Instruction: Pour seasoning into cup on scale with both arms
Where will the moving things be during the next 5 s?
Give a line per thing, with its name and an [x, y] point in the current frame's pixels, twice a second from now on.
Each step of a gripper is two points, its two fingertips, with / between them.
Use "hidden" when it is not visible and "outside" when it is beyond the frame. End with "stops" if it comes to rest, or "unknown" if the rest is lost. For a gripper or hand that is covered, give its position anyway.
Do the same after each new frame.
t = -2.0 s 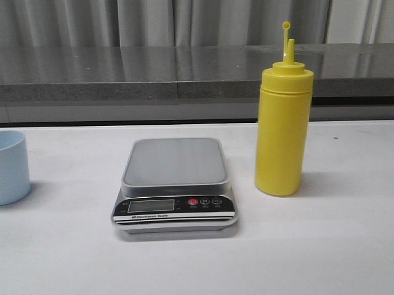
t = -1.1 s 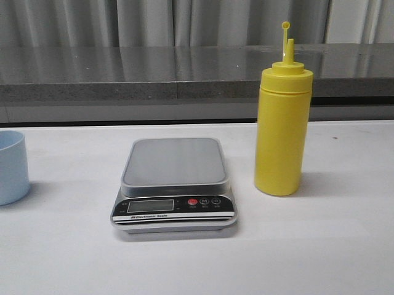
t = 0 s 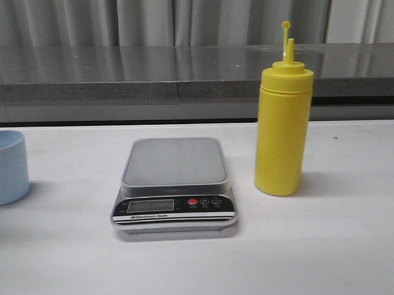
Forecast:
light blue cup: [2, 167] [2, 167] [2, 167] [8, 149] [75, 140] [142, 131] [172, 128] [173, 130] stops
robot's left gripper: outside outside outside outside [67, 67]/[69, 67] [145, 89]/[147, 88] [156, 103]/[157, 102] [156, 105]/[157, 105] [155, 105]/[157, 105] [156, 106]/[158, 106] [149, 107]/[161, 108]

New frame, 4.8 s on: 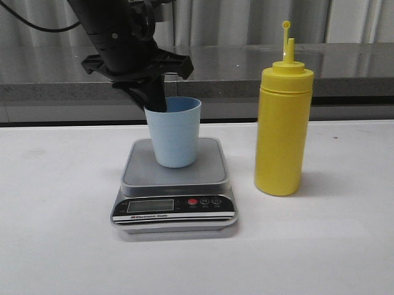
robot's left gripper: [156, 105]/[158, 105] [138, 108]/[172, 110] [113, 36]/[152, 30] outside outside stops

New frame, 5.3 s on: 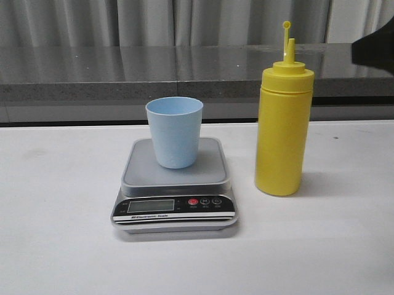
yellow squeeze bottle: [283, 125] [283, 125] [283, 125] [283, 125] [283, 125] [278, 127] [286, 69] [270, 39] [263, 69] [259, 55] [255, 32]
robot's right gripper: [367, 54]/outside [332, 125]/[374, 120] [310, 160]/[348, 154] [286, 127]/[321, 121] [266, 133]/[299, 129] [260, 137]/[289, 132] [266, 85]/[293, 68] [255, 67]/[271, 35] [256, 100]/[256, 63] [259, 100]/[252, 63] [238, 86]/[254, 52]

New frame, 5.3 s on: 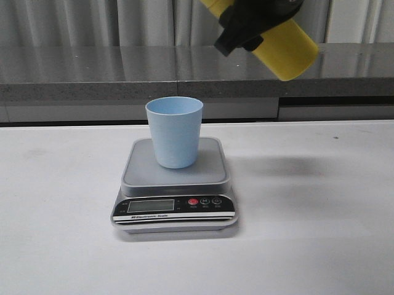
yellow squeeze bottle: [254, 19] [303, 2] [311, 15] [324, 71] [304, 110] [299, 121] [298, 122] [302, 124] stops
robot's right gripper: [235, 40]/[263, 10] [271, 11]/outside [286, 19]/[321, 14] [303, 80]/[338, 77] [285, 123]/[317, 120] [282, 129]/[314, 126] [280, 130]/[313, 126] [279, 132]/[315, 127] [289, 147]/[326, 143] [324, 132]/[366, 130] outside

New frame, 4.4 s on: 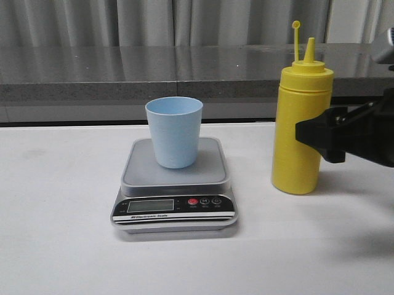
robot's right gripper: [314, 137]/[355, 135] [378, 91]/outside outside outside stops

